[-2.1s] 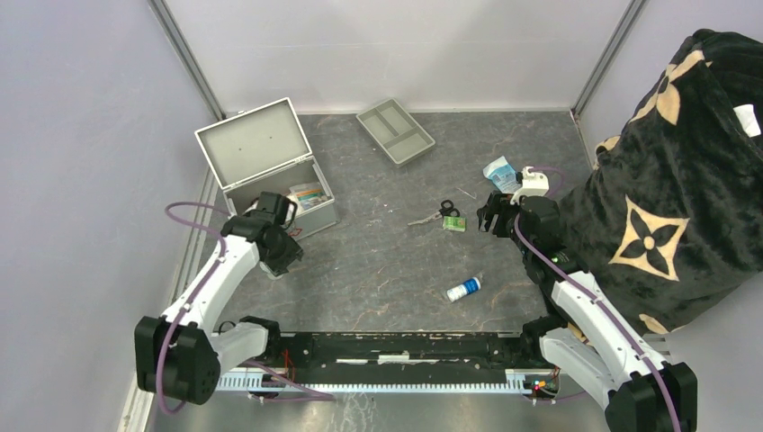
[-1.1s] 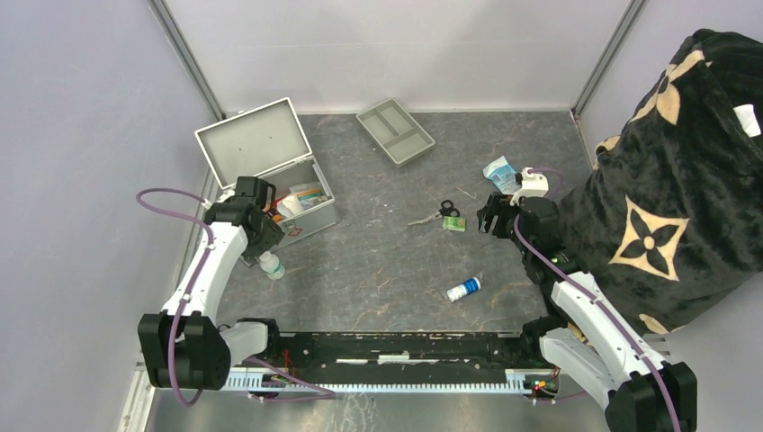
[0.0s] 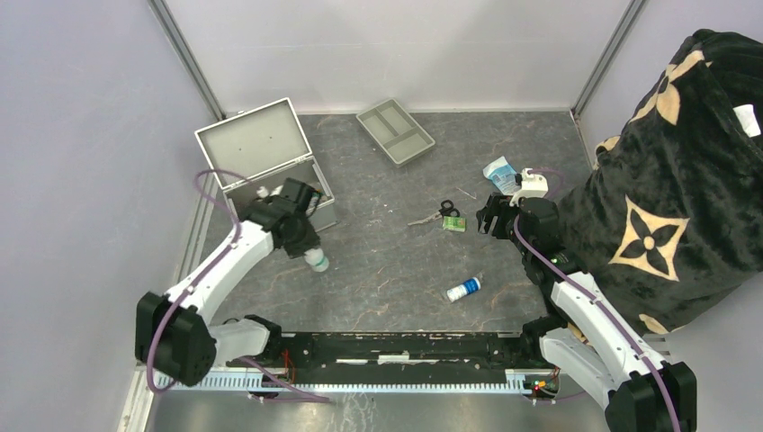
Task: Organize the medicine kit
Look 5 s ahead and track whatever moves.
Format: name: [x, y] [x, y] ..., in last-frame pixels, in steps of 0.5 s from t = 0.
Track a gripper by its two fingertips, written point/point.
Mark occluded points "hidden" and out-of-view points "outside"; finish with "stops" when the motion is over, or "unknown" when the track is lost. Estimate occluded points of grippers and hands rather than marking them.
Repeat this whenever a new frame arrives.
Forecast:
white bottle with green label: [316, 259] [337, 250] [349, 245] stops
brown bottle with orange cap: hidden hidden [267, 211] [267, 211] [267, 211] [267, 211] [267, 211] [265, 205] [295, 188] [375, 199] [386, 216]
robot's left gripper: [305, 251]/[315, 246] [339, 234]/[357, 230] [290, 200]/[308, 190] [257, 206]/[270, 197] [253, 206]/[266, 197] [253, 208]/[267, 197] [259, 215]/[270, 207] [252, 204]/[264, 195] [275, 183]/[288, 175] [368, 186]/[382, 183] [380, 209]/[393, 207]
robot's right gripper: [478, 212]/[503, 213] [479, 214]/[503, 215] [479, 209]/[503, 210] [477, 205]/[502, 206] [463, 205]/[486, 204] [463, 201]/[486, 200] [465, 201]/[489, 200] [466, 201]/[490, 200] stops

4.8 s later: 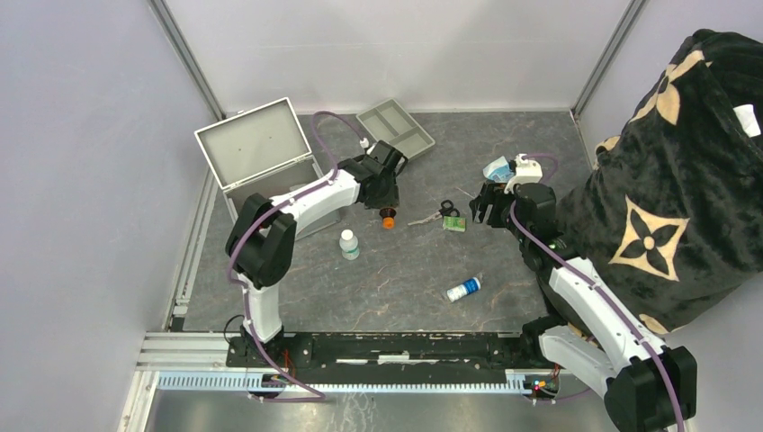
light blue plastic packet: [502, 174] [502, 174] [502, 174] [507, 185] [510, 190] [511, 192] [493, 176] [445, 161] [395, 172] [394, 173] [370, 165]
robot's left gripper: [380, 205]/[394, 204] [377, 217]/[390, 216] [368, 216]/[390, 215] [362, 197]/[389, 196] [359, 195]/[386, 194] [358, 195]/[385, 194] [355, 192]/[382, 190] [340, 152]/[371, 143] [357, 147]/[383, 140] [375, 152]/[381, 150] [367, 152]/[367, 152]
robot's right gripper: [472, 202]/[496, 202] [470, 204]/[495, 204] [475, 204]/[502, 202] [481, 189]/[510, 180] [492, 188]/[517, 178] [501, 181]/[509, 178] [498, 165]/[498, 165] [432, 156]/[432, 156] [390, 170]/[390, 170] [390, 170]/[390, 170] [391, 172]/[400, 158]

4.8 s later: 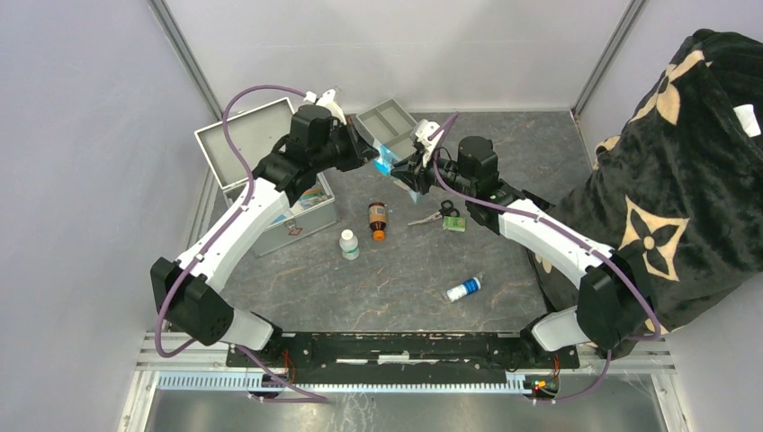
light blue plastic packet: [395, 169] [320, 156] [306, 173] [294, 187] [287, 195] [281, 200] stops
robot's left gripper: [378, 153]/[378, 153] [305, 142]/[305, 142] [273, 168]/[273, 168] [256, 185]/[259, 182] [230, 201]/[255, 178] [263, 183]/[291, 165] [269, 179]/[298, 163] [268, 176]/[297, 160] [273, 175]/[302, 159] stops
robot's right gripper: [391, 171]/[393, 166] [402, 176]/[417, 158] [415, 185]/[432, 169] [421, 187]/[439, 172] [444, 190]/[469, 182] [444, 211]/[474, 210] [444, 223]/[472, 222] [444, 226]/[468, 225] [433, 228]/[458, 221] [443, 236]/[461, 224] [449, 232]/[455, 228]

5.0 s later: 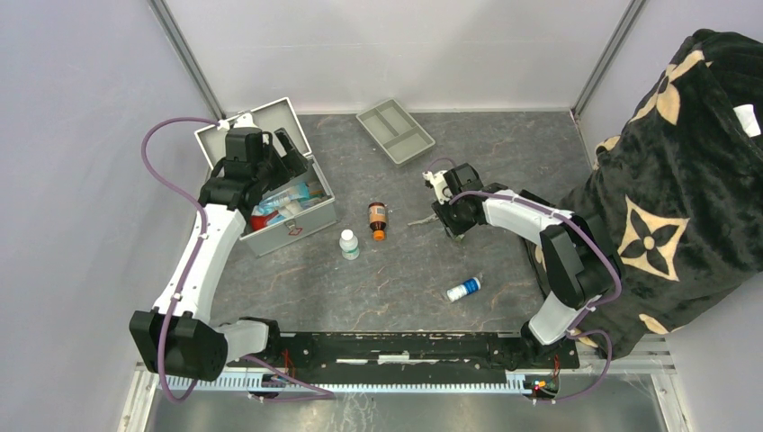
small green box: [455, 234] [433, 218] [387, 200] [329, 181] [314, 191] stops
grey divided tray: [395, 131] [395, 131] [395, 131] [395, 131] [395, 131] [395, 131] [395, 131] [395, 131] [395, 132] [402, 148] [414, 171]
robot's left gripper: [277, 176]/[305, 161] [277, 176]/[305, 161] [270, 176]/[299, 160] [257, 181]/[287, 163] [255, 180]/[286, 163] [256, 181]/[287, 163] [259, 182]/[289, 165] [259, 184]/[289, 166] [260, 186]/[290, 169] [262, 186]/[292, 169] [276, 188]/[306, 173]
robot's right gripper: [449, 233]/[456, 228] [439, 226]/[443, 224] [374, 189]/[378, 186] [324, 180]/[327, 179] [299, 174]/[308, 168] [381, 119]/[397, 112] [394, 140]/[403, 135] [399, 143]/[404, 139] [406, 151]/[410, 149] [414, 160]/[417, 158] [425, 202]/[428, 200]

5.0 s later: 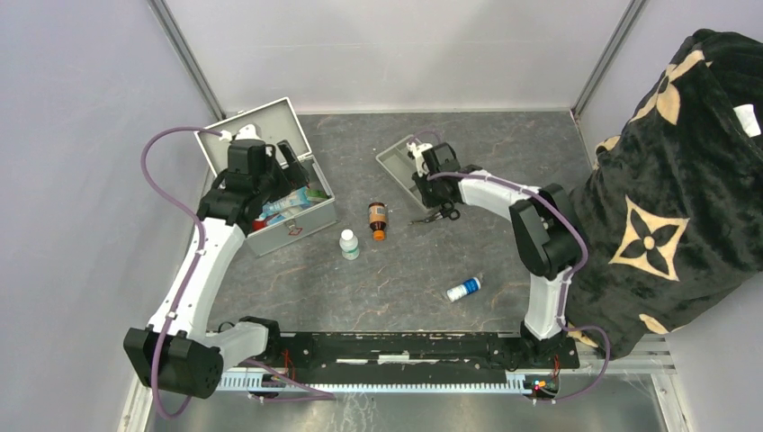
grey divided tray: [414, 171] [415, 185] [417, 199] stops
black-handled scissors: [438, 216] [438, 230] [438, 243] [438, 243] [438, 243] [438, 243] [438, 243] hidden hidden hidden [438, 243]
blue and white tube: [464, 289] [464, 289] [464, 289] [464, 289] [464, 289] [464, 289] [464, 289] [464, 289] [464, 286] [465, 277] [459, 272]
robot's left gripper: [277, 188]/[306, 173] [295, 190]/[326, 180] [326, 190]/[359, 189] [370, 204]/[400, 216] [378, 210]/[406, 224] [413, 238]/[432, 256] [435, 241]/[451, 259] [444, 267]/[457, 288] [449, 277]/[461, 298] [454, 273]/[461, 284] [436, 226]/[446, 237]
robot's right gripper: [424, 203]/[428, 201] [412, 221]/[418, 218] [464, 200]/[497, 197] [478, 213]/[511, 218] [473, 219]/[504, 223] [469, 235]/[495, 237] [513, 201]/[540, 207] [533, 192]/[562, 202] stops

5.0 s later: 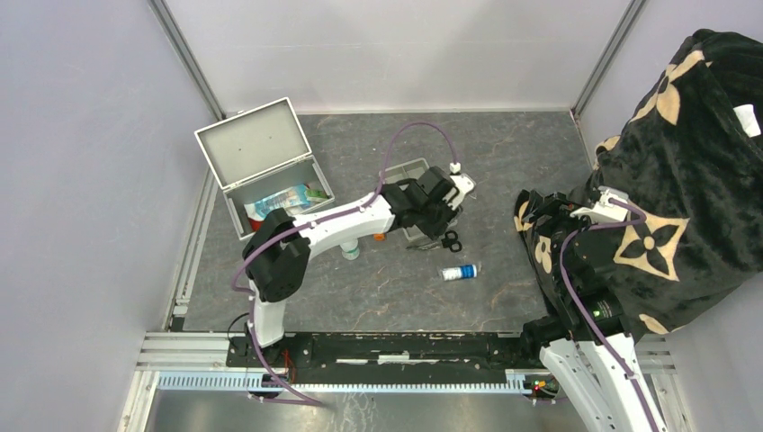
blue and white tube: [459, 272] [459, 272] [461, 272] [459, 266] [448, 243] [431, 212] [428, 219] stops
robot's left gripper: [434, 223]/[444, 234] [455, 254]/[464, 274] [452, 264]/[460, 282] [453, 266]/[457, 274] [439, 228]/[443, 235] [425, 207]/[430, 215] [419, 202]/[428, 216] [375, 170]/[397, 180] [303, 176]/[333, 175] [286, 179]/[316, 176] [291, 180]/[321, 176]
robot's right gripper: [533, 189]/[562, 199] [534, 189]/[564, 199] [533, 191]/[562, 200] [531, 191]/[561, 200] [532, 191]/[562, 200] [531, 188]/[562, 195] [529, 188]/[561, 196] [483, 193]/[512, 191] [398, 209]/[421, 203] [364, 204]/[386, 199] [367, 211]/[387, 206]

